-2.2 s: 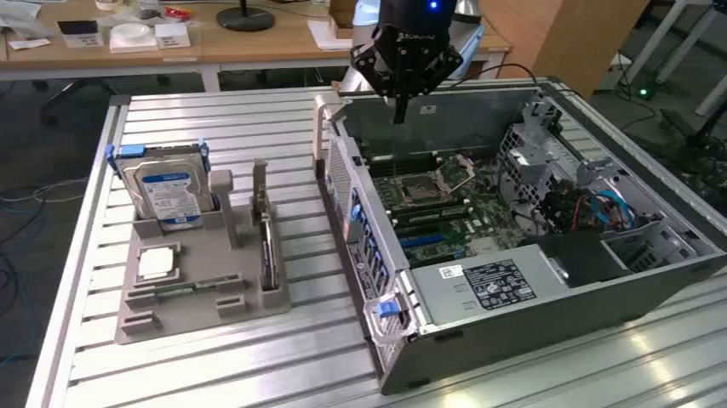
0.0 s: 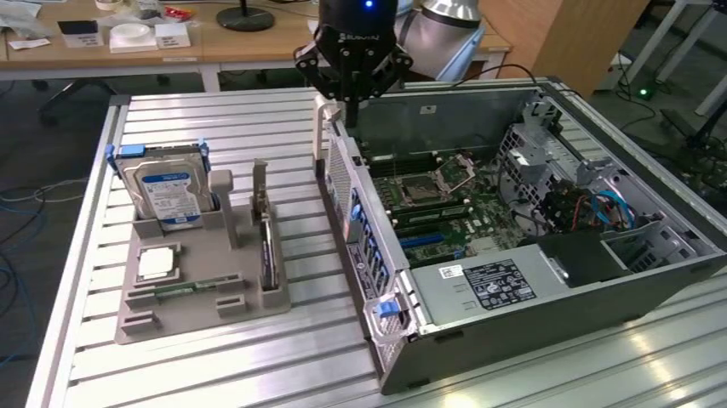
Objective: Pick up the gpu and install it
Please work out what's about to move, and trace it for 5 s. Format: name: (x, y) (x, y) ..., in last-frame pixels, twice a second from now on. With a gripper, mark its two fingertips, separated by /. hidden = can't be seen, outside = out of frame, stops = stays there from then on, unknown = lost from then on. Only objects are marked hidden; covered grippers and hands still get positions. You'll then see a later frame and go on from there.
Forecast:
gripper: (349, 123)/(348, 123) (335, 124)/(334, 124) (320, 125)/(319, 125) (305, 127)/(304, 127) (288, 128)/(288, 128) (272, 130)/(271, 130) (256, 131)/(255, 131) (250, 132)/(249, 132) stops

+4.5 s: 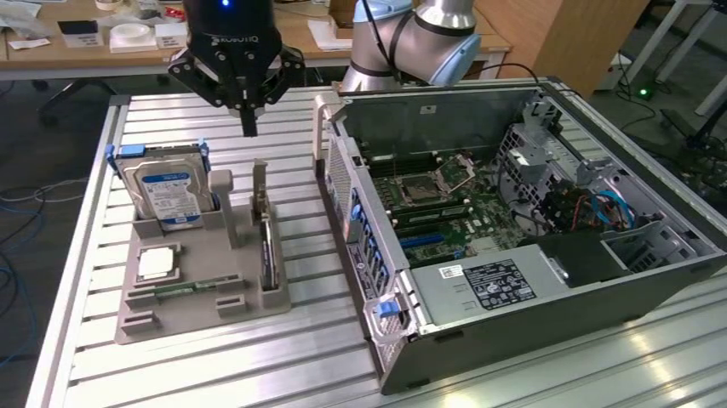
gripper: (250, 132)/(249, 132) (253, 132)/(246, 132) (261, 131)/(238, 132) (268, 130)/(229, 132) (271, 135)/(226, 138) (273, 150)/(228, 154) (274, 160)/(229, 163) (275, 167)/(230, 171) (275, 173)/(231, 177) (276, 179)/(232, 183) (276, 184)/(234, 188)

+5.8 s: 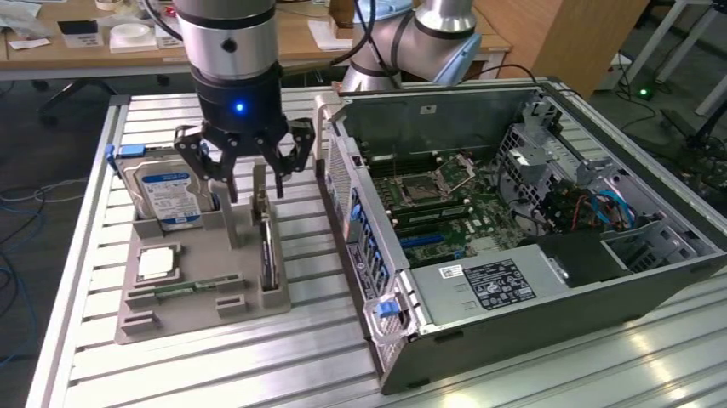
gripper: (277, 193)/(235, 197) (278, 198)/(235, 202) (280, 203)/(234, 208) (280, 208)/(234, 213) (282, 213)/(237, 219) (283, 218)/(239, 224) (284, 223)/(240, 228) (284, 226)/(241, 232) (284, 230)/(241, 236) (284, 235)/(242, 240) (285, 239)/(243, 244)

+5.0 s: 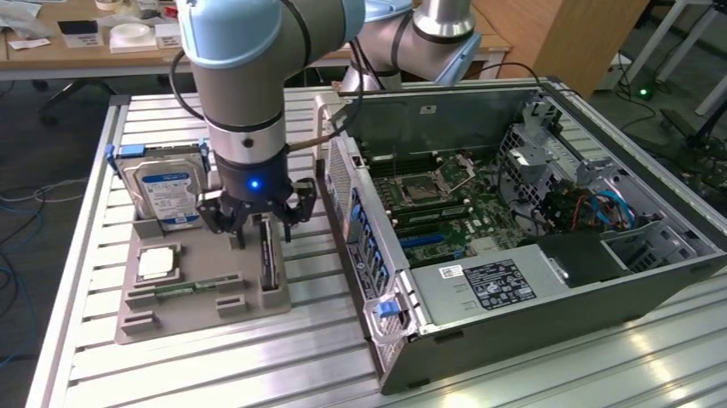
gripper: (285, 239)/(243, 244) (284, 241)/(244, 246) (285, 245)/(244, 250) (285, 245)/(244, 251) (280, 247)/(250, 251) (276, 248)/(254, 251) stops

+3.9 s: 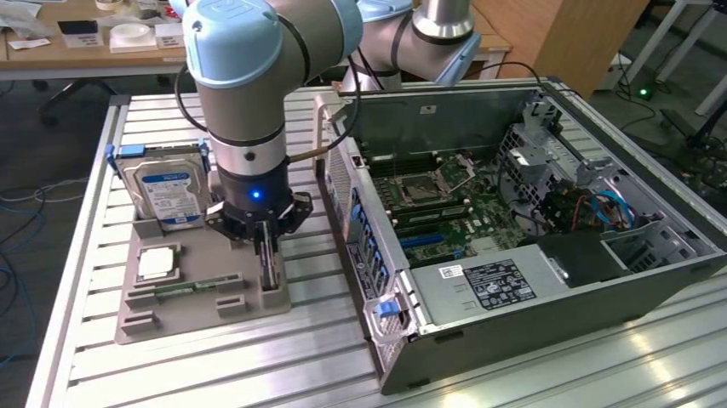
graphics card: (266, 245) (265, 244) (265, 242) (264, 240) (263, 231) (261, 221) (260, 209) (258, 197) (256, 184) (255, 169) (252, 151)
gripper: (272, 249)/(258, 250) (272, 249)/(258, 250) (272, 247)/(258, 249) (271, 238)/(257, 240) (270, 228)/(255, 229) (268, 217)/(254, 218) (267, 205)/(252, 206) (266, 192)/(250, 194) (264, 179)/(248, 180) (263, 164)/(246, 165) (261, 148)/(244, 150)

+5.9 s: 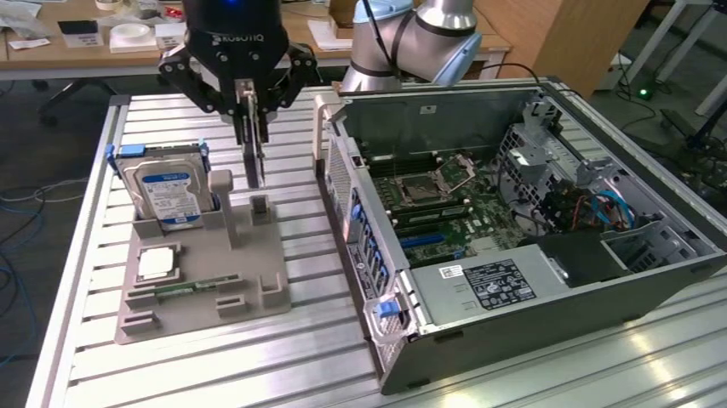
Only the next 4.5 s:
graphics card: (251, 138) (271, 136) (292, 134) (315, 132) (335, 131) (355, 130) (374, 128) (394, 127) (413, 125) (433, 125)
gripper: (261, 137)/(243, 139) (278, 136)/(260, 137) (298, 134)/(281, 135) (319, 132)/(302, 134) (336, 131)/(320, 132) (354, 130)/(338, 131) (372, 128)/(356, 129) (390, 127)/(375, 128) (407, 125)/(393, 126) (425, 124)/(410, 125)

